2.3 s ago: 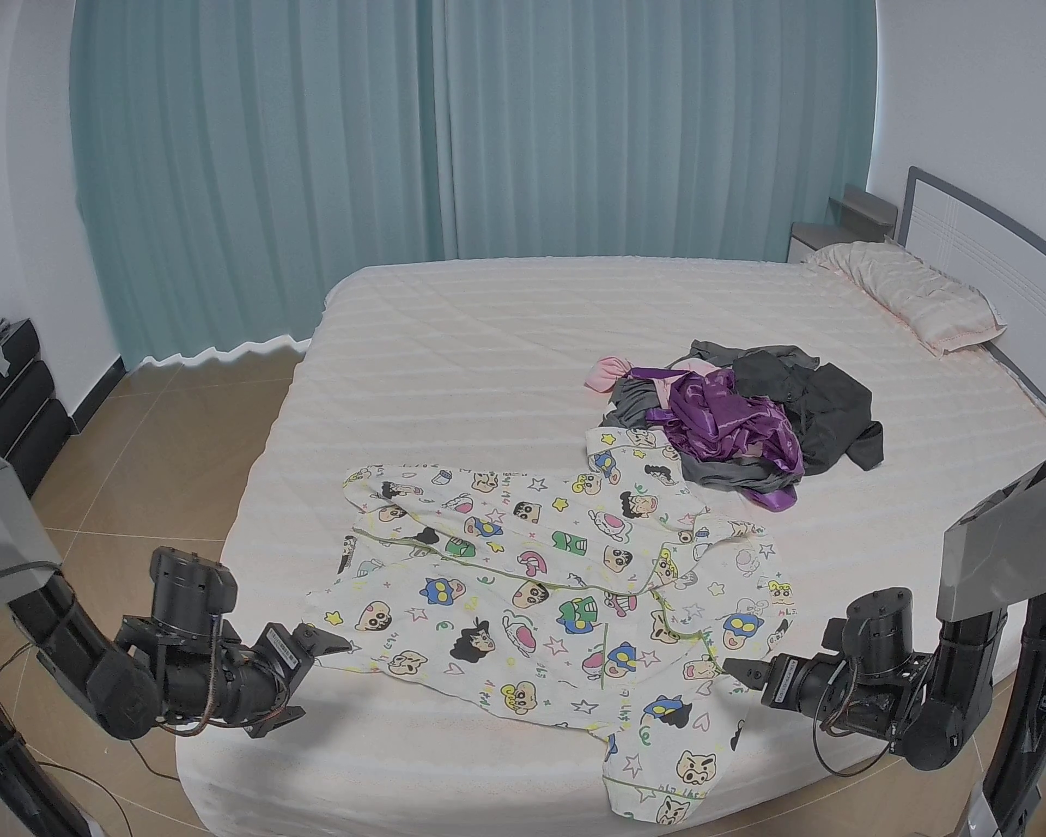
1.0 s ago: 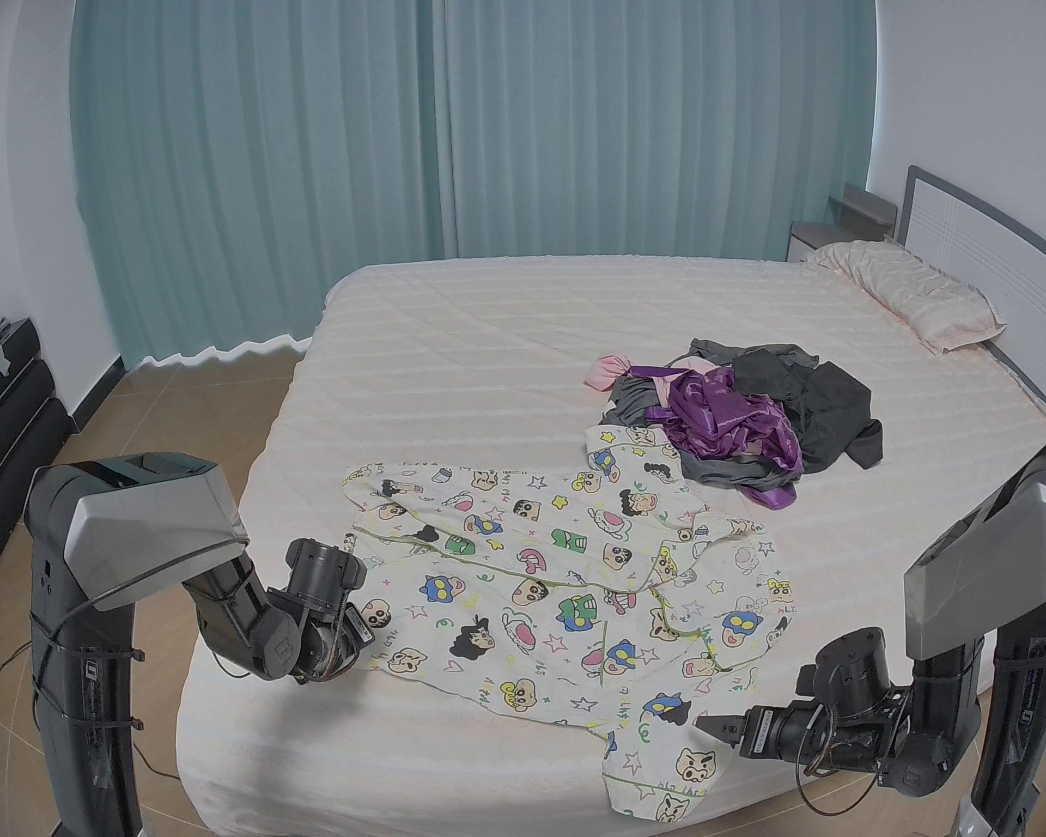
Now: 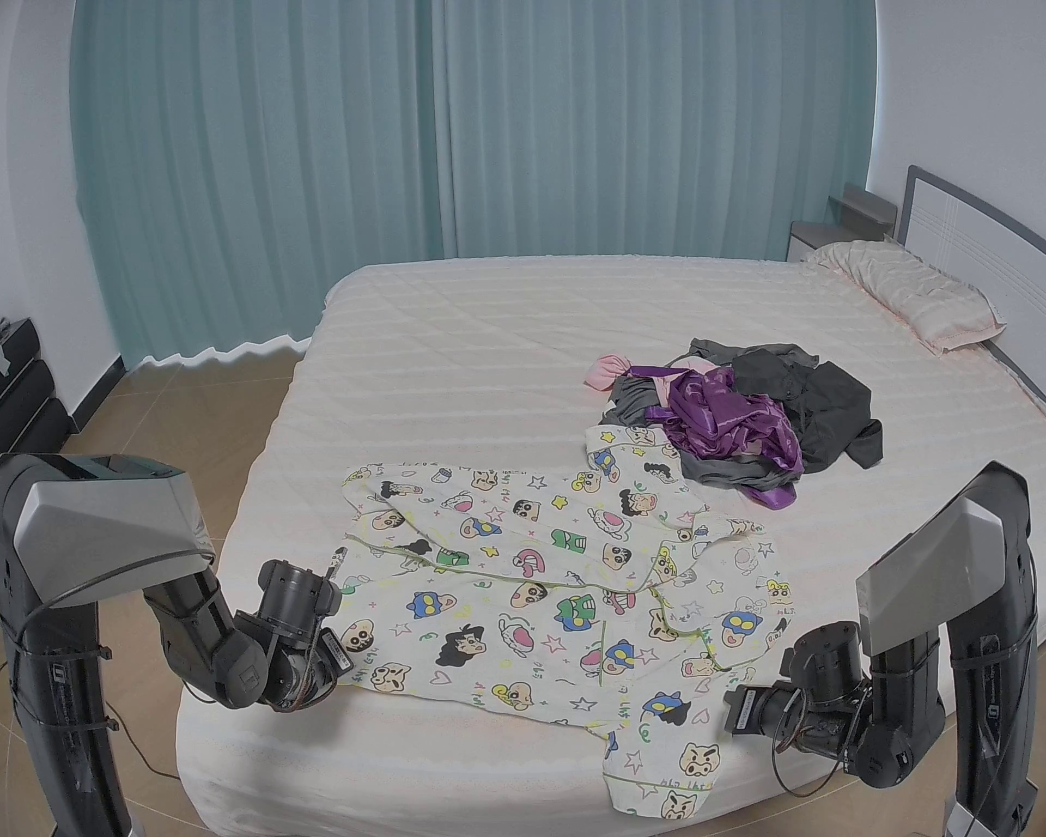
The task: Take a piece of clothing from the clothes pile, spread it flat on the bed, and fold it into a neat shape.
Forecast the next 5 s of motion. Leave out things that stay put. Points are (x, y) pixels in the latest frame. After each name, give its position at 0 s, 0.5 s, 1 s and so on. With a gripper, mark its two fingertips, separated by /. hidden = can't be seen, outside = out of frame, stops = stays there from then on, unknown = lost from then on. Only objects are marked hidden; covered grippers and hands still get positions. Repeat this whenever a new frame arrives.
cartoon-print pajama shirt: (570, 597) (565, 599) (564, 600) (564, 600) (564, 600) (558, 608) (552, 618) (546, 627) (544, 632) stops
robot's left gripper: (320, 669)/(323, 667) (315, 702)/(318, 701) (323, 704)/(326, 702) (318, 699)/(321, 697) (317, 699)/(320, 697) (317, 702)/(320, 701) (308, 714)/(311, 713) (302, 768)/(305, 767) (299, 774)/(308, 773) (246, 738)/(317, 713) (239, 610)/(294, 559)
robot's right gripper: (728, 694)/(731, 694) (748, 637)/(751, 637) (764, 639)/(766, 639) (713, 740)/(767, 729) (681, 780)/(747, 759) (714, 778)/(718, 777) (748, 779)/(752, 778) (768, 777)/(772, 776) (765, 779)/(773, 776) (732, 771)/(800, 749) (721, 688)/(784, 688)

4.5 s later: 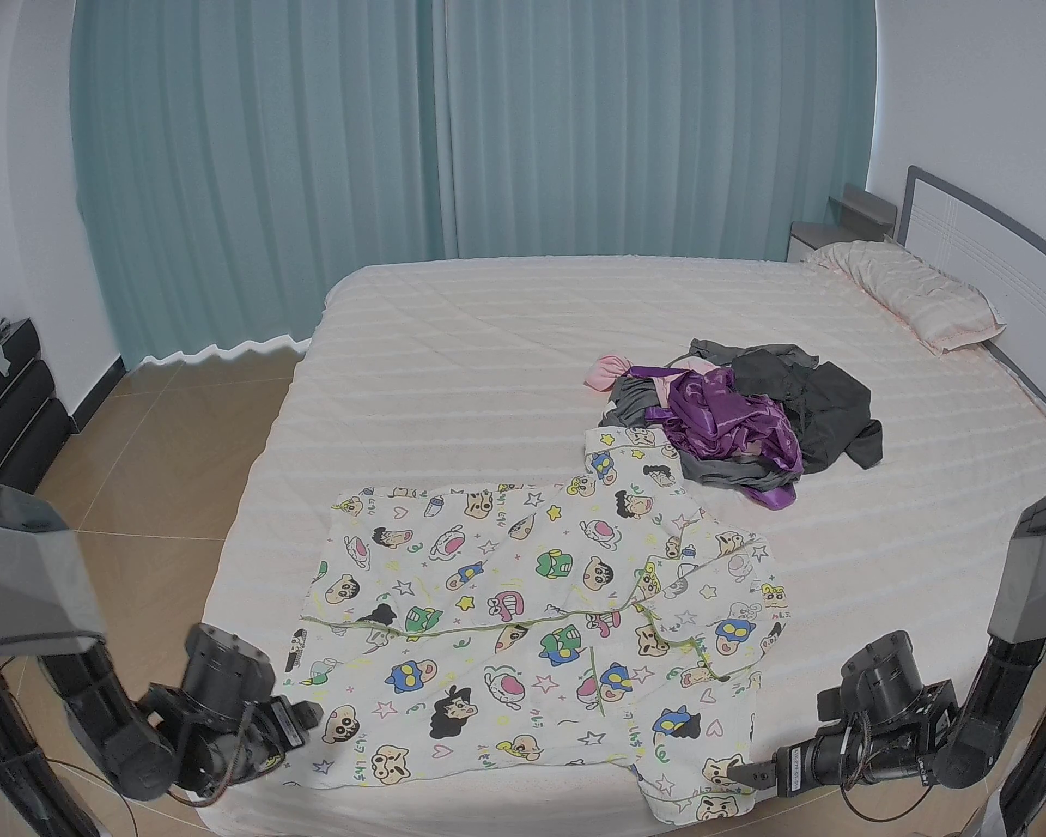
robot's left gripper: (246, 738)/(317, 713) (239, 610)/(294, 559) (296, 619)/(343, 569) (299, 630)/(347, 581) (309, 612)/(338, 583) (304, 618)/(307, 616) (301, 617)/(306, 613) (266, 627)/(313, 578) (230, 687)/(287, 671) (249, 708)/(301, 692) (265, 706)/(318, 694)
robot's right gripper: (732, 771)/(800, 749) (721, 688)/(784, 688) (711, 682)/(774, 684) stops

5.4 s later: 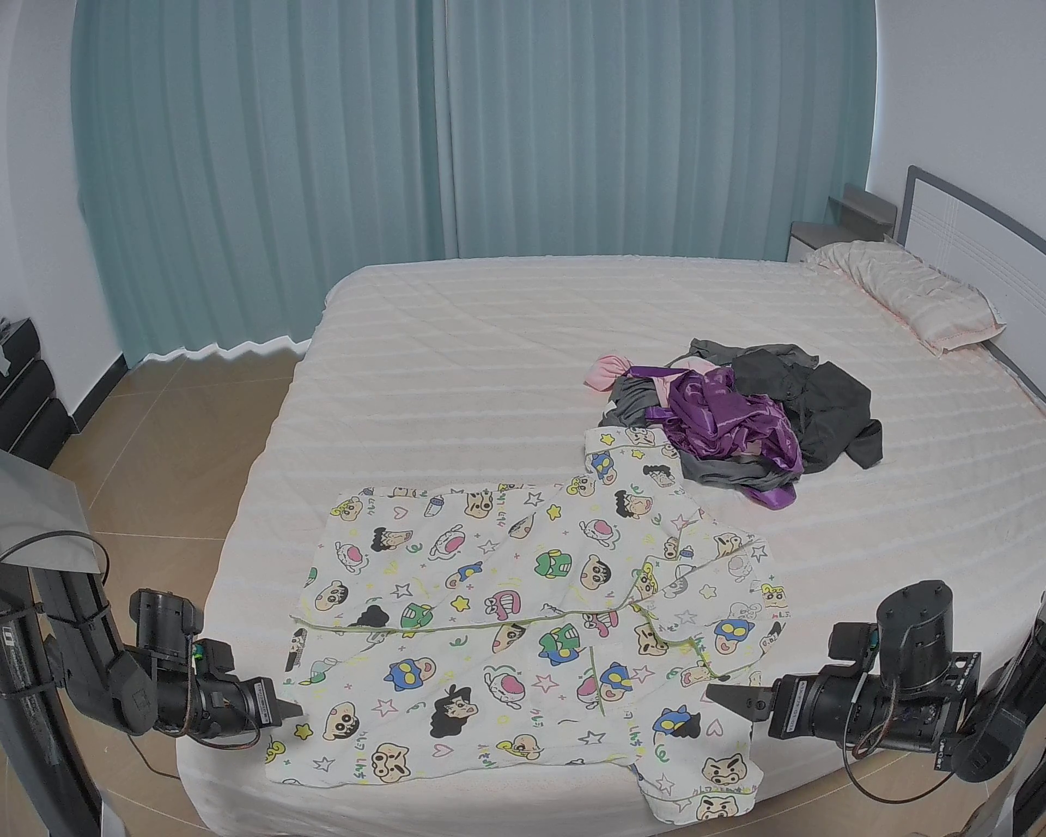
robot's left gripper: (290, 712)/(300, 709) (303, 715)/(306, 715) (346, 740)/(349, 740) (386, 763)/(389, 764) (395, 780)/(398, 780) (393, 792)/(403, 794) (370, 773)/(445, 774) (363, 743)/(431, 732) (325, 719)/(375, 670) (337, 732)/(393, 688) (357, 706)/(361, 703)

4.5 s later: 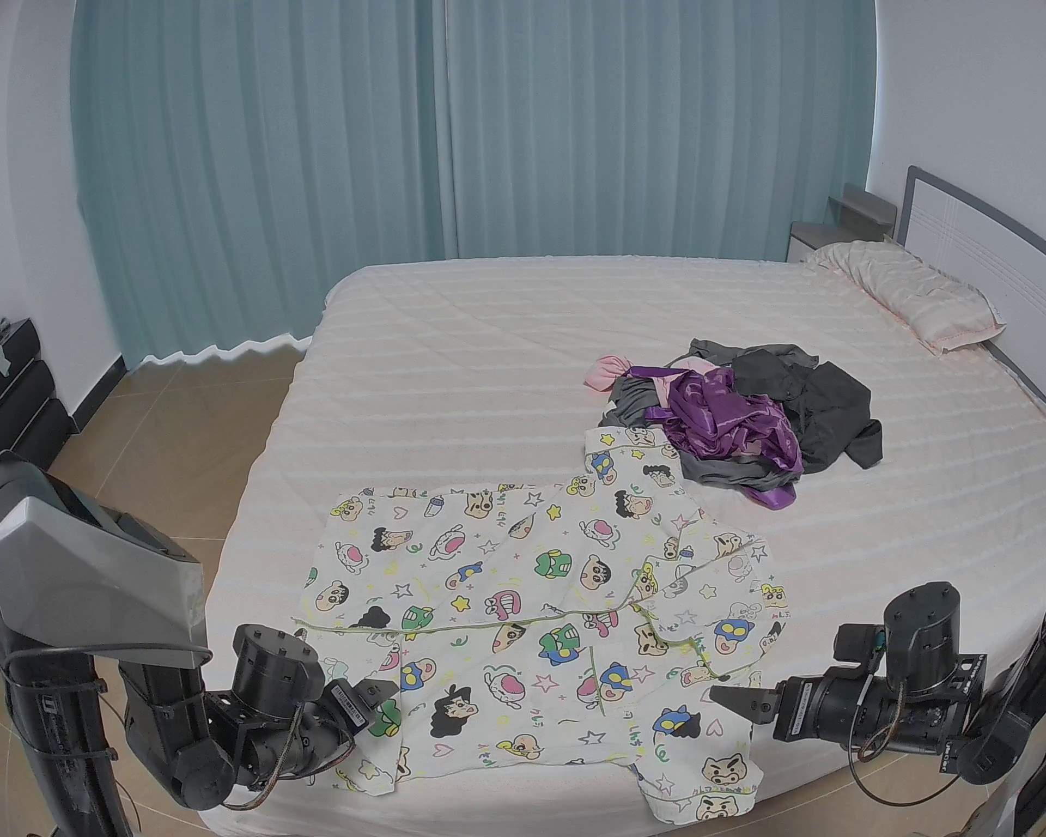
cartoon-print pajama shirt: (544, 634) (544, 634) (543, 634) (540, 634) (539, 633) (539, 633) (539, 633) (539, 633) (539, 633) (541, 611) (543, 593)
robot's left gripper: (337, 732)/(393, 688) (357, 706)/(361, 703) (343, 674)/(346, 672) (307, 637)/(309, 636) (296, 625)/(298, 624) (292, 625)/(294, 624) (287, 617)/(289, 616) (251, 638)/(293, 598) (248, 702)/(279, 650) (260, 715)/(289, 659) (256, 719)/(295, 670)
robot's right gripper: (715, 689)/(778, 687) (715, 689)/(778, 687) (717, 685)/(779, 683) (718, 683)/(781, 681) (718, 683)/(781, 681) (718, 684)/(781, 681) (718, 685)/(780, 682) (720, 684)/(782, 683) (721, 687)/(783, 686) (726, 708)/(790, 705) (729, 701)/(792, 702)

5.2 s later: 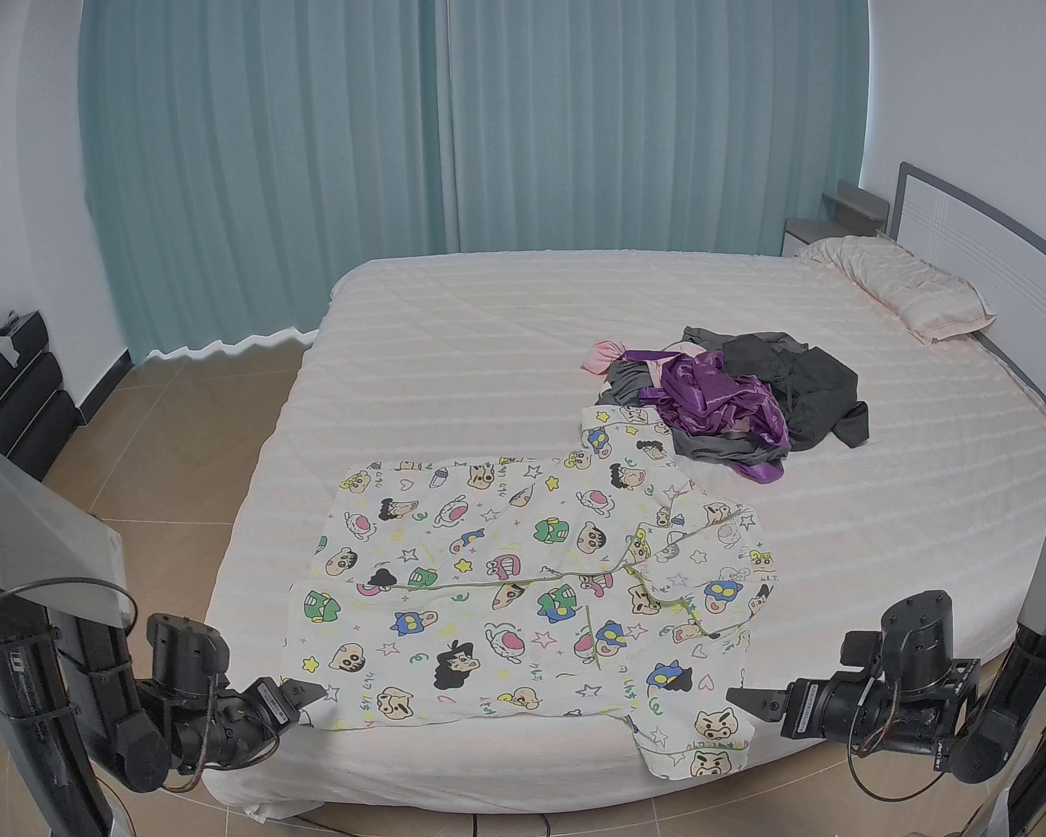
cartoon-print pajama shirt: (543, 593) (543, 593) (543, 592) (543, 592) (543, 592) (546, 578) stops
robot's left gripper: (270, 732)/(320, 691) (282, 722)/(335, 685) (303, 687)/(305, 685) (305, 675)/(307, 673) (300, 675)/(302, 673) (286, 648)/(288, 646) (279, 618)/(281, 616) (284, 627)/(285, 625) (287, 634)/(289, 631) stops
robot's right gripper: (731, 692)/(793, 694) (733, 689)/(794, 692) (735, 684)/(796, 690) (717, 666)/(775, 676) (690, 667)/(750, 672) (730, 625)/(732, 625) (730, 599)/(733, 600) (725, 589)/(781, 603) (742, 638)/(799, 643) (698, 723)/(760, 710) (692, 709)/(742, 700)

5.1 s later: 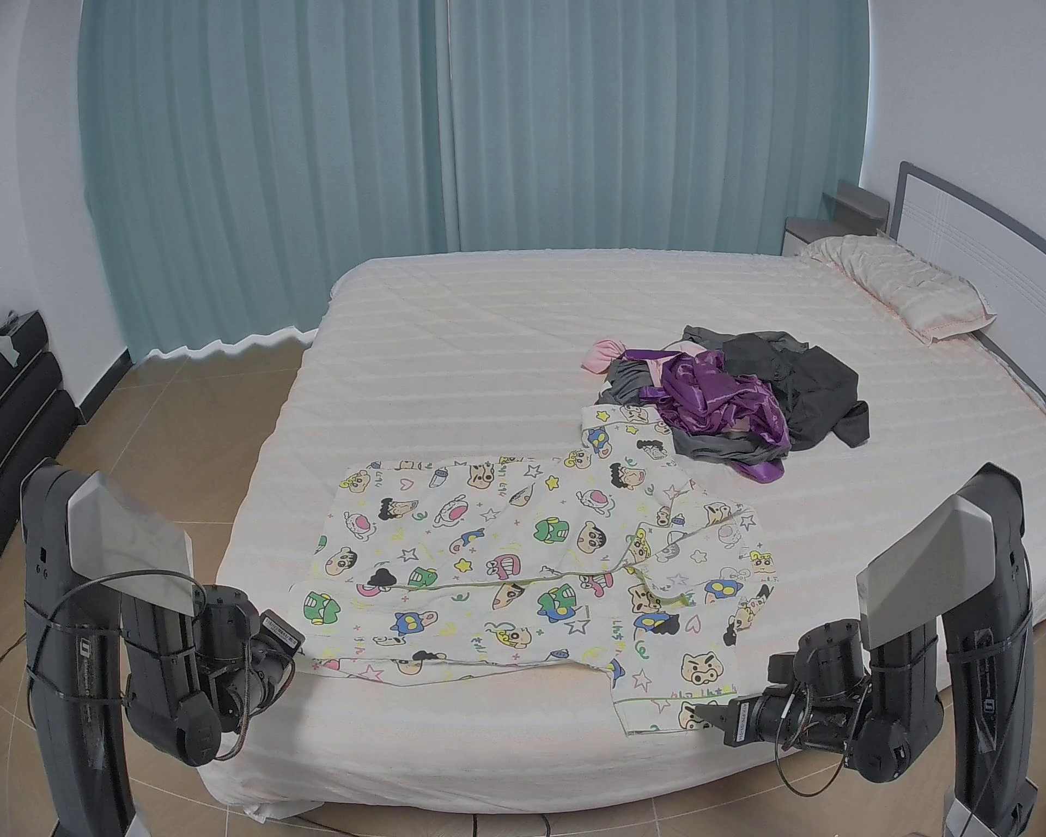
cartoon-print pajama shirt: (547, 570) (547, 576) (547, 583) (547, 585) (545, 595) (544, 614) (542, 625) (544, 617) (551, 597) (541, 580) (541, 577)
robot's left gripper: (288, 636)/(289, 633) (283, 641)/(285, 639) (280, 657)/(282, 654) (276, 677)/(278, 676) (277, 701)/(280, 700) (271, 732)/(274, 732) (275, 762)/(279, 762) (281, 744)/(285, 744) (276, 660)/(280, 659) (289, 621)/(292, 619) (288, 609)/(291, 606)
robot's right gripper: (700, 707)/(733, 701) (738, 715)/(741, 715) (759, 729)/(762, 728) (776, 742)/(779, 741) (783, 747)/(786, 746) (788, 761)/(791, 760) (788, 771)/(791, 770) (785, 723)/(789, 722) (778, 666)/(781, 665) (776, 615)/(779, 615) (776, 602)/(779, 602)

